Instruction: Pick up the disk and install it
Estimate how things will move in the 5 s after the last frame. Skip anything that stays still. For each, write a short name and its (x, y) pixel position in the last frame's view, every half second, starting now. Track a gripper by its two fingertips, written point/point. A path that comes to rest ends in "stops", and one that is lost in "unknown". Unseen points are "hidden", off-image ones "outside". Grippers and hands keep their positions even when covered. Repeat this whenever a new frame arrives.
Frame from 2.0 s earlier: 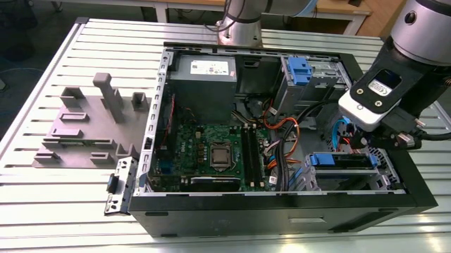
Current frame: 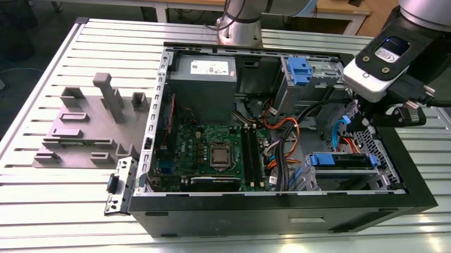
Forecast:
gripper: (359, 128)/(359, 128) (358, 127)/(358, 127) (357, 128)/(356, 128) (358, 131)/(354, 124) (358, 130)/(355, 124) (358, 130)/(354, 123) (357, 131)/(353, 124) (355, 133)/(352, 126) (354, 134)/(350, 128) stops

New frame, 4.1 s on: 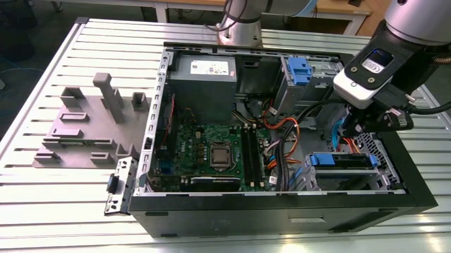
gripper: (354, 135)/(350, 128) (352, 136)/(349, 129) (351, 134)/(350, 131) (351, 135)/(350, 132) (352, 136)/(350, 133) (352, 138)/(350, 135) (352, 141)/(351, 138) (351, 143)/(350, 140) (352, 148)/(351, 145) (351, 151)/(350, 148) (351, 152)/(349, 149)

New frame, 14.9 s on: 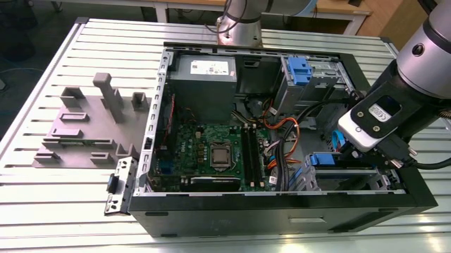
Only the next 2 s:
gripper: (349, 157)/(348, 153) (351, 158)/(348, 151) (354, 155)/(351, 148) (356, 152)/(354, 145) (355, 148)/(355, 148)

